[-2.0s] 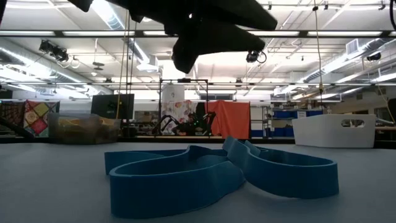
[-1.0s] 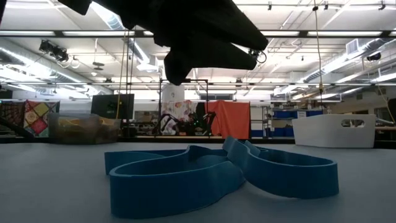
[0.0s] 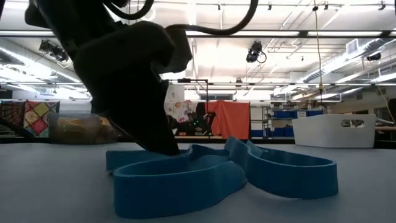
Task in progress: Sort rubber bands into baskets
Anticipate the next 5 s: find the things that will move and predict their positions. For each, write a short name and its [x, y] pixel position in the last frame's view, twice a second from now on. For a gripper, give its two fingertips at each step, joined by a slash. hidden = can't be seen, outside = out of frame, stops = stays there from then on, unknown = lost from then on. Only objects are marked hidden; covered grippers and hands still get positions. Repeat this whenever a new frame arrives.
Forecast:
blue rubber band: [186, 160] [233, 116] [253, 90] [249, 89] [259, 83] [306, 54] [353, 25] [381, 7] hidden hidden hidden
blue rubber band: [182, 181] [191, 178] [195, 177] [202, 170] [210, 169] [236, 166] [262, 164] [278, 162] stops
blue rubber band: [280, 169] [332, 171] [368, 173] stops
robot's left gripper: [168, 177]/[173, 179] [224, 93]/[225, 93] [268, 32]/[268, 31] [264, 33]/[265, 33] [264, 33]/[265, 33] [265, 34]/[270, 30] [263, 35]/[276, 25] [267, 34]/[280, 21] [264, 36]/[277, 24] [260, 41]/[274, 29] [260, 117]/[277, 116]
robot's right gripper: outside outside outside [310, 29]/[299, 43] [268, 64]/[266, 73] [288, 40]/[288, 41] outside outside outside outside outside

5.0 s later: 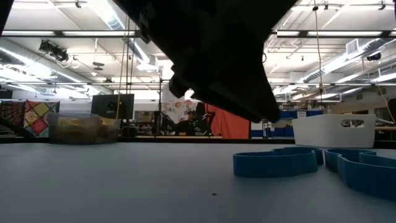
blue rubber band: [278, 162] [290, 145] [301, 128] [312, 113] [317, 110] [320, 110] [343, 99] [375, 69] hidden hidden hidden
robot's left gripper: [260, 117]/[277, 116] [266, 164]/[283, 167] [277, 168]/[278, 168] [356, 62]/[358, 62] [359, 61]/[362, 60] [358, 62]/[361, 60] [346, 67]/[357, 63] [309, 98]/[329, 92] [331, 81]/[356, 70] [333, 79]/[358, 68] [334, 78]/[359, 67]
robot's right gripper: outside outside outside outside [369, 81]/[324, 74] [349, 97]/[339, 95] [336, 85]/[335, 85] [391, 5]/[389, 6] outside outside outside

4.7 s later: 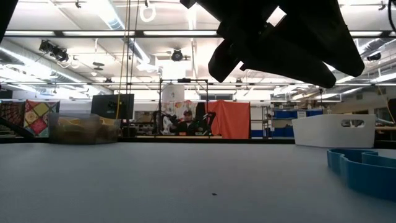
blue rubber band: [369, 173] [369, 173] [366, 172] [351, 167] [337, 161] [348, 169] [360, 176] [359, 176] [355, 167] [350, 158] hidden
robot's left gripper: [334, 78]/[359, 67] [334, 79]/[358, 68] [343, 136]/[369, 135] [300, 163]/[317, 165] [318, 167]/[320, 167] [337, 160]/[337, 160] [296, 96]/[298, 96] [279, 107]/[281, 107] [271, 112]/[273, 112] [241, 122]/[243, 122] [240, 121]/[242, 121]
robot's right gripper: outside outside outside outside outside outside [392, 137]/[338, 128] [357, 156]/[299, 148] [358, 182]/[319, 173] [345, 113]/[344, 113] outside

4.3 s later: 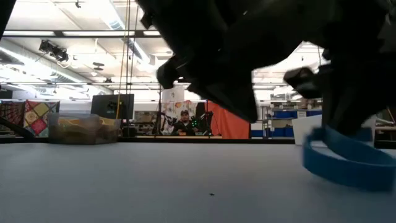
robot's left gripper: [257, 116]/[258, 116] [240, 122]/[242, 122] [245, 119]/[246, 120] [244, 119]/[246, 120] [244, 119]/[246, 120] [253, 118]/[254, 118] [256, 96]/[256, 96] [235, 65]/[236, 65] [212, 81]/[212, 81] [176, 47]/[176, 47] [149, 32]/[149, 32]
robot's right gripper: [333, 143]/[329, 142] outside/[395, 77] outside outside outside outside outside/[387, 19] outside [276, 5]/[276, 6] [266, 17]/[266, 17] [295, 12]/[295, 12]

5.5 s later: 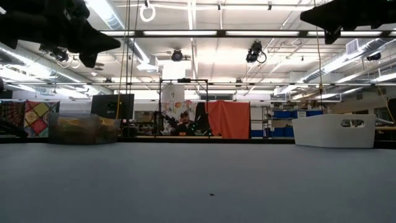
robot's left gripper: [121, 43]/[121, 43] [116, 54]/[115, 53] [114, 58]/[114, 57] [106, 68]/[106, 68] [103, 66]/[103, 66] [104, 62]/[104, 62] [108, 69]/[108, 69] [106, 68]/[106, 68] [108, 58]/[108, 57] stops
robot's right gripper: [300, 18]/[300, 18] [295, 40]/[295, 40] [306, 35]/[306, 35] [307, 47]/[307, 47] [307, 58]/[307, 58] [311, 64]/[310, 64] [308, 68]/[308, 68] [312, 67]/[311, 67] stops

